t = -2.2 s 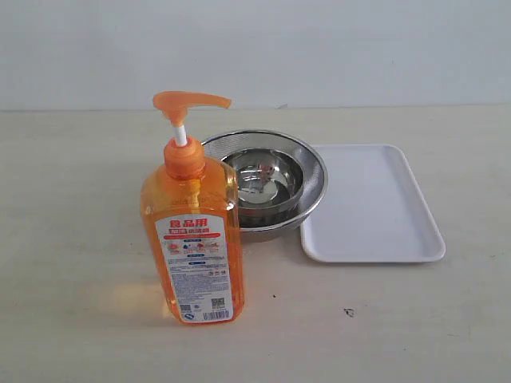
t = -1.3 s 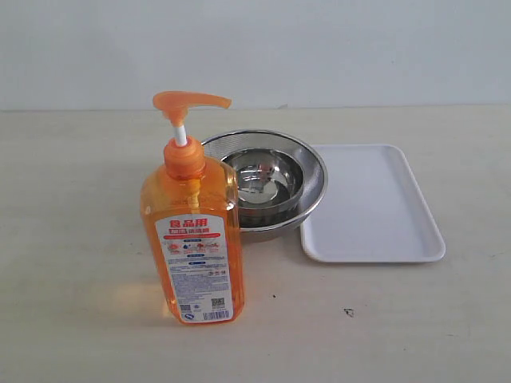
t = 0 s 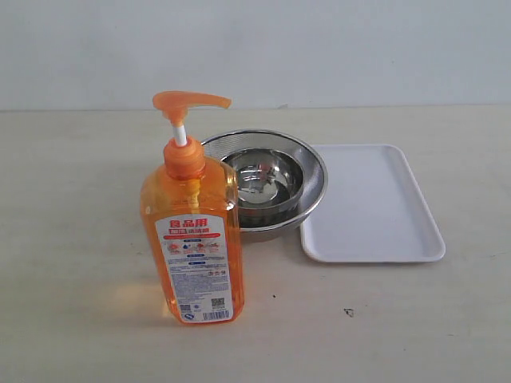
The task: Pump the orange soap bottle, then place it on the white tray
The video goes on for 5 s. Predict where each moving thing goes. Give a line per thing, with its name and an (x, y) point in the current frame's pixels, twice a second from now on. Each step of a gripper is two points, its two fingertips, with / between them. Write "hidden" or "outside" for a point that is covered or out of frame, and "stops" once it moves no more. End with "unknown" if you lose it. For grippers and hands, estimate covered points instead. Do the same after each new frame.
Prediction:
robot's left gripper: outside (87, 70)/(90, 72) (140, 219)/(140, 221) (124, 236)/(125, 240) (118, 200)/(124, 219) (123, 163)/(136, 225) (125, 151)/(142, 225) (173, 179)/(182, 250) (221, 185)/(226, 251) (224, 216)/(222, 261) (223, 215)/(222, 261)

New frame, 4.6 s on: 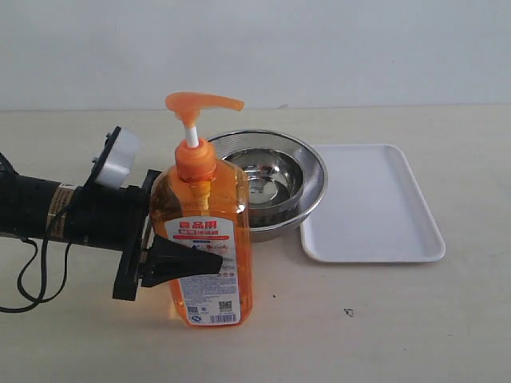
orange soap pump bottle: (204, 225) (202, 225) (174, 158) (109, 85) (11, 56) (36, 97) (70, 103) (98, 104) (111, 105) (119, 118) (135, 118)
robot's left gripper: (224, 216)/(222, 261) (223, 215)/(223, 259) (208, 177)/(207, 223) outside/(109, 41) outside/(29, 51) (11, 95)/(68, 110) (68, 104)/(116, 122) (89, 96)/(133, 116) (94, 95)/(137, 117) (106, 113)/(146, 136) (123, 105)/(161, 127)

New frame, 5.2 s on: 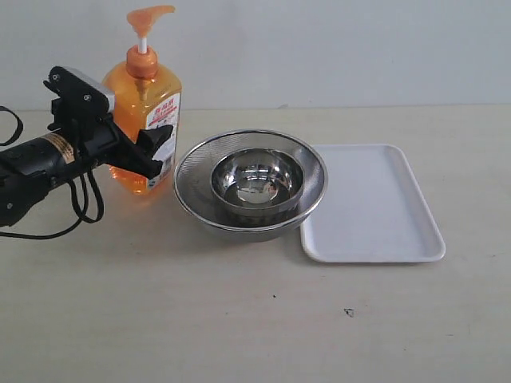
orange soap pump bottle: (143, 113) (152, 122) stops
robot's left gripper: (132, 105)/(168, 128) (142, 112)/(178, 136) stops
robot's right gripper: outside outside outside outside outside (176, 8)/(176, 8) (195, 34)/(195, 34) (192, 46)/(192, 46) (182, 11)/(182, 11) (161, 64)/(161, 64) (171, 59)/(171, 59)

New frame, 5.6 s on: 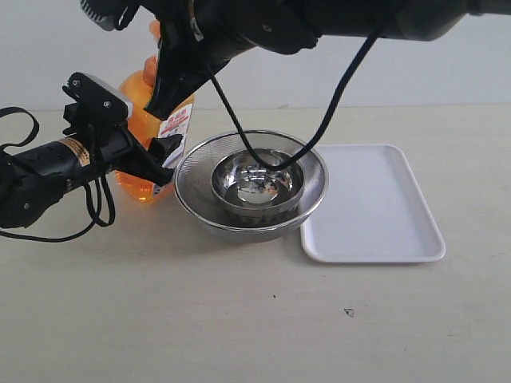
robot's right gripper: (174, 53)/(174, 53) (182, 49)/(182, 49) (203, 38)/(203, 38) outside outside (165, 13)/(165, 13) (171, 19)/(171, 19) (173, 23)/(173, 23) (173, 24)/(173, 24) (175, 27)/(175, 27) (175, 30)/(175, 30)

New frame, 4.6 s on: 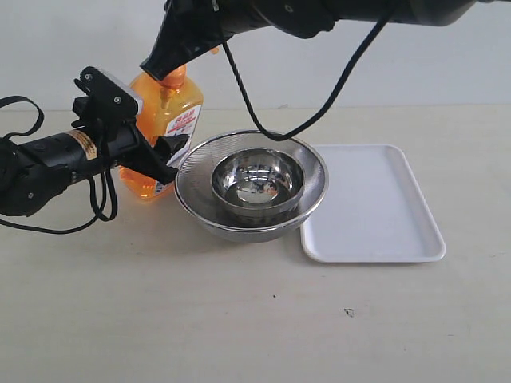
robot's right gripper: (175, 28)/(175, 28) (175, 30)/(175, 30) (175, 31)/(175, 31) (178, 20)/(178, 20) outside (176, 3)/(176, 3) (174, 17)/(174, 17) (164, 26)/(164, 26) stops

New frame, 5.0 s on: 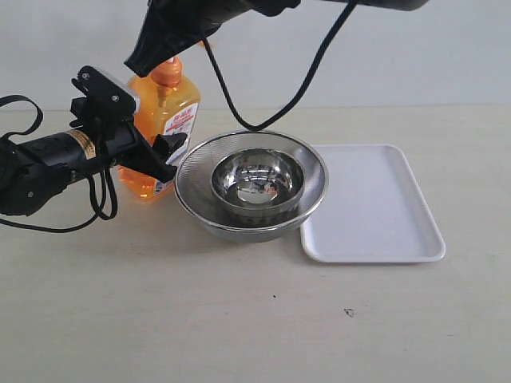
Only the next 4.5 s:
orange soap pump bottle: (159, 122) (160, 123) (156, 121) (129, 85) (133, 36) (245, 19) (366, 49) (394, 103) (395, 131) (399, 134)
robot's left gripper: (150, 113)/(184, 138) (150, 113)/(184, 138) (144, 111)/(178, 136) (113, 84)/(152, 111) outside/(122, 6) outside (366, 21)/(417, 46) (381, 95)/(426, 115) (377, 119)/(424, 137) (373, 102)/(437, 130)
robot's right gripper: (163, 28)/(163, 28) outside outside (490, 0)/(490, 0) outside outside outside stops

